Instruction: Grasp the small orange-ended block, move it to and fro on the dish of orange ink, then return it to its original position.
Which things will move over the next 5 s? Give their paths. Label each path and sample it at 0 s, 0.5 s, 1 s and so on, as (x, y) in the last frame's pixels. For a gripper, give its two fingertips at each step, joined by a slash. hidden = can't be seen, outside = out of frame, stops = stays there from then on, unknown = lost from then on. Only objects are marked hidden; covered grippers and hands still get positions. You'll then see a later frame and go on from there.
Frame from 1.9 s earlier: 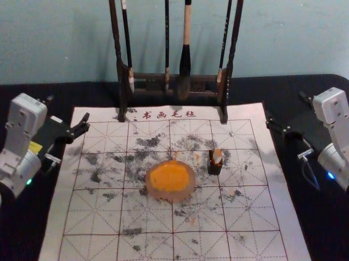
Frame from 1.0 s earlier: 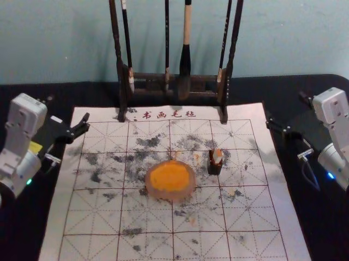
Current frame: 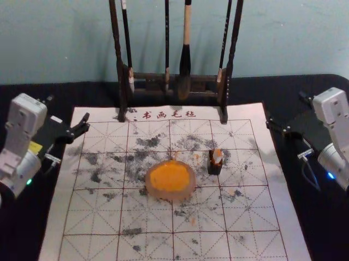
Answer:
robot's right gripper: (268, 111)/(300, 93) (263, 117)/(294, 99) (242, 153)/(270, 133) (218, 167)/(245, 145) (206, 154)/(235, 136) (199, 155)/(227, 137) (198, 157)/(226, 138) (199, 155)/(224, 139) (206, 151)/(218, 143) (211, 149)/(215, 147) (211, 149)/(215, 147)

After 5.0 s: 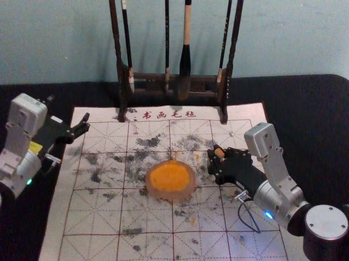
small orange-ended block: (217, 159) (221, 152) (216, 138) (199, 136) (178, 146) (167, 154) (166, 157) (167, 159) (168, 159) (171, 159) (173, 160)
robot's right gripper: (211, 149)/(215, 147) (215, 142)/(219, 140) (215, 123)/(219, 120) (185, 119)/(188, 117) (163, 134)/(166, 131) (157, 145)/(159, 142) (155, 149)/(158, 145) (157, 151)/(159, 148) (159, 149)/(161, 146) (161, 150)/(163, 146) (164, 150)/(167, 146)

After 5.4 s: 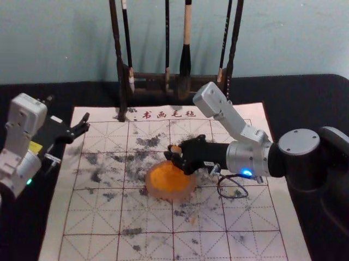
small orange-ended block: (175, 160) (171, 164) (167, 167) (164, 169) (168, 165) (171, 162) (174, 161) (177, 165) (173, 171) (165, 171) (168, 167)
robot's right gripper: (166, 152)/(169, 148) (166, 160)/(168, 156) (158, 165)/(160, 161) (151, 160)/(154, 156) (152, 153)/(154, 150) (160, 150)/(162, 147) (167, 151)/(169, 148) (170, 156)/(172, 153) (164, 164)/(167, 160) (154, 164)/(156, 160) (152, 155)/(155, 152)

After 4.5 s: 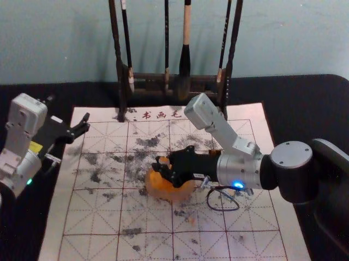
small orange-ended block: (165, 171) (168, 167) (172, 164) (174, 161) (170, 167) (166, 170) (160, 167) (158, 164) (161, 160) (164, 158) (170, 152)
robot's right gripper: (154, 164)/(156, 160) (152, 155)/(155, 152) (159, 151)/(161, 148) (169, 152)/(171, 149) (167, 160)/(169, 157) (155, 164)/(157, 161) (148, 162)/(150, 158) (146, 154)/(148, 151) (150, 150)/(152, 147) (156, 148)/(159, 145) (159, 145)/(162, 142)

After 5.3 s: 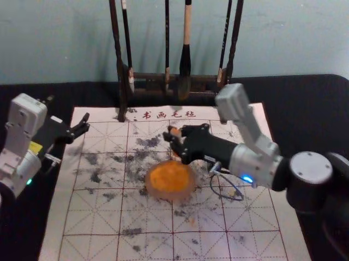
small orange-ended block: (176, 142) (214, 127) (232, 139) (229, 144) (224, 147) (222, 149) (219, 152) (217, 154) (216, 156) (217, 157) (219, 159)
robot's right gripper: (166, 132)/(169, 129) (207, 113)/(210, 111) (230, 126)/(234, 124) (226, 131)/(230, 129) (219, 131)/(222, 129) (217, 134)/(221, 133) (214, 138)/(218, 136) (212, 143)/(215, 141) (212, 143)/(215, 142) (206, 144)/(219, 139) (200, 148)/(225, 136)

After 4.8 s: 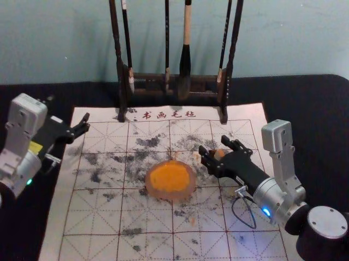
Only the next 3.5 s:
robot's right gripper: (202, 146)/(222, 137) (199, 148)/(227, 135) (243, 104)/(278, 94) (246, 131)/(278, 123) stops

